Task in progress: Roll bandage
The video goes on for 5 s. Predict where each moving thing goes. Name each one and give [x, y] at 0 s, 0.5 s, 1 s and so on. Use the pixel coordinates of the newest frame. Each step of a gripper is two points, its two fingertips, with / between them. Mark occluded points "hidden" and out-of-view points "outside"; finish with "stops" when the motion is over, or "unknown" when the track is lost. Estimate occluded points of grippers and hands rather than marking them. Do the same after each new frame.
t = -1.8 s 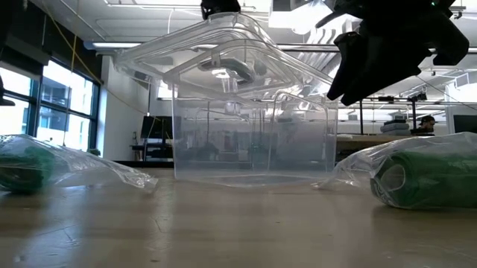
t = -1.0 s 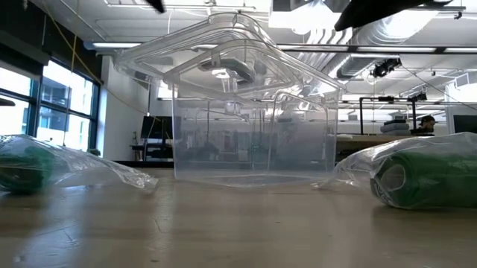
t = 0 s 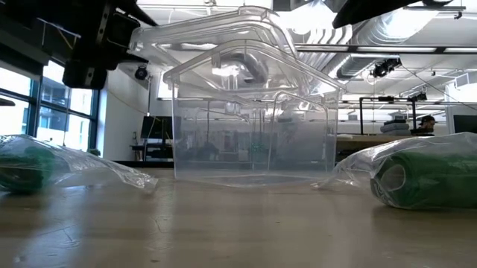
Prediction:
clear plastic bin: [254, 119] [240, 125] stops
clear lid with black handle: [233, 57] [250, 10] [285, 6] [287, 3] hidden hidden hidden hidden [323, 41] [352, 117] [373, 164]
robot's left gripper: [145, 48]/[156, 14] outside outside outside outside outside outside outside outside outside outside
robot's right gripper: [348, 19]/[334, 23] [352, 7]/[338, 9] outside outside outside outside outside outside outside [351, 106]/[352, 107] [371, 158]/[373, 159]

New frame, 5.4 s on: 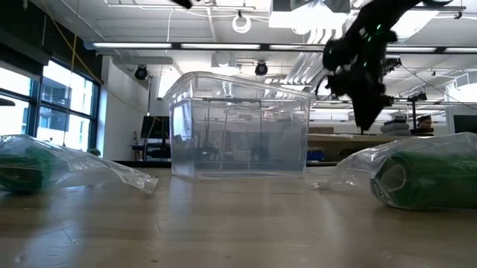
bagged olive green bandage roll: [417, 173] [417, 173] [417, 173] [416, 173] [345, 120] [297, 79] [278, 56] [258, 33] [259, 86] [260, 126] [256, 146]
robot's left gripper: outside [177, 25]/[190, 14] [183, 31]/[195, 23] [181, 29]/[193, 20] [195, 29]/[211, 16] outside [286, 21]/[290, 14] outside [256, 50]/[256, 50] [262, 78]/[270, 75] [269, 38]/[274, 26]
robot's right gripper: [359, 126]/[364, 130] [391, 93]/[388, 109] [449, 162]/[452, 176] [417, 180]/[419, 192] [352, 46]/[352, 46] outside outside [353, 4]/[352, 7] outside outside outside

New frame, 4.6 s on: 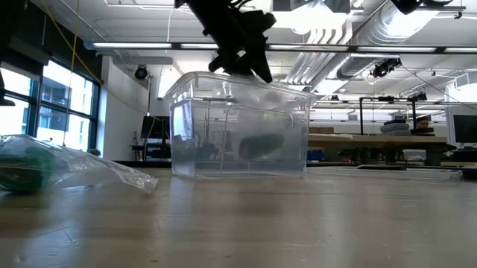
bagged olive green bandage roll: [260, 132] [256, 147] [256, 147] [256, 147] [256, 147] [256, 147] [256, 147] [256, 147] [256, 147] [255, 150] [254, 155]
bagged teal bandage roll: [52, 165] [52, 165] [52, 165] [52, 165] [47, 162] [61, 113] [180, 21] [221, 42] [262, 64] [247, 94] [236, 124]
robot's left gripper: [259, 77]/[269, 72] [255, 35]/[258, 22] [133, 109]/[110, 100] [137, 152]/[97, 166] [123, 169]/[104, 186] [114, 78]/[114, 78] outside outside [291, 26]/[291, 26] [248, 41]/[248, 41] [242, 23]/[246, 20]

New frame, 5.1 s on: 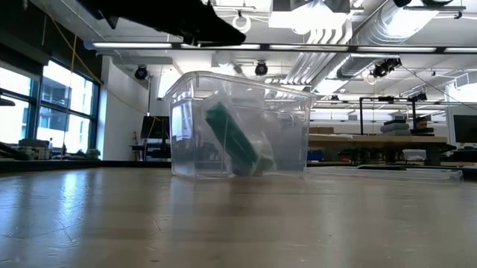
clear lid with black handle: [382, 173] [382, 173] [382, 173] [382, 173] [382, 173] [382, 173] [382, 173] [382, 173] [382, 173] [379, 173] [372, 156]
bagged olive green bandage roll: [253, 156] [253, 156] [253, 157] [250, 157] [250, 158] [250, 160] [250, 161] [251, 161] [252, 162] [253, 162] [241, 163]
bagged teal bandage roll: [234, 130] [234, 134] [238, 130] [250, 115] [253, 124] [256, 133] [258, 141] [260, 144] [261, 148] [262, 149] [250, 149]
robot's left gripper: [242, 30]/[245, 26] [233, 81]/[234, 86] [247, 86]/[247, 86] [259, 66]/[259, 66] [257, 67]/[261, 65] [215, 71]/[219, 70] [224, 110]/[228, 110] [224, 88]/[228, 87] [214, 38]/[217, 35] [205, 44]/[208, 42] [205, 44]/[208, 43]
robot's right gripper: outside outside outside outside outside outside outside [371, 86]/[372, 86] [375, 139]/[381, 141] [374, 171]/[381, 172] [370, 162]/[370, 162]

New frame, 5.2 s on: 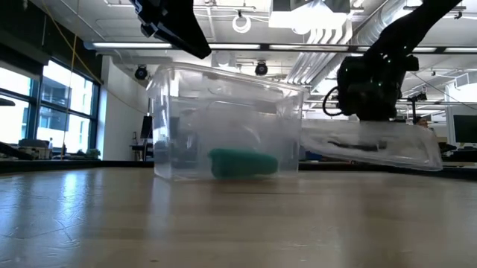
clear lid with black handle: [368, 144] [360, 172] [360, 172] [354, 172] [362, 172] [363, 172] [362, 172] [362, 172] [372, 171] [387, 173] [394, 176]
robot's right gripper: [362, 147]/[363, 149] [361, 145]/[361, 145] [347, 147]/[351, 147] [354, 173]/[357, 168] [354, 173]/[354, 172] [358, 127]/[358, 127] [355, 153]/[358, 150] [364, 178]/[366, 173] [368, 173]/[368, 173] [379, 150]/[379, 150] [385, 164]/[385, 164]

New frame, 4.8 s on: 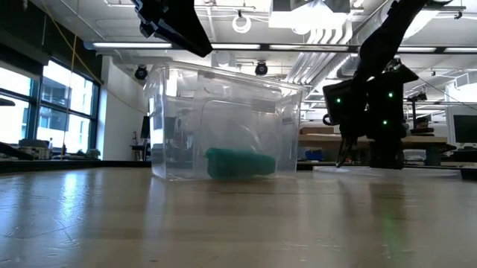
clear lid with black handle: [387, 173] [404, 180] [416, 190] [410, 207] [412, 207] [421, 205] [420, 180] [399, 106] [392, 89] [370, 55] [344, 10]
robot's left gripper: [206, 42]/[210, 40] [209, 39]/[213, 36] outside outside [248, 175]/[260, 168] [273, 218]/[288, 215] [271, 218]/[286, 216] [293, 204]/[300, 202] [334, 164]/[335, 163] [352, 91]/[352, 90] [362, 79]/[363, 79]
robot's right gripper: [384, 157]/[384, 157] [388, 179]/[388, 178] [449, 187]/[449, 188] outside outside outside outside outside outside outside/[427, 0] outside

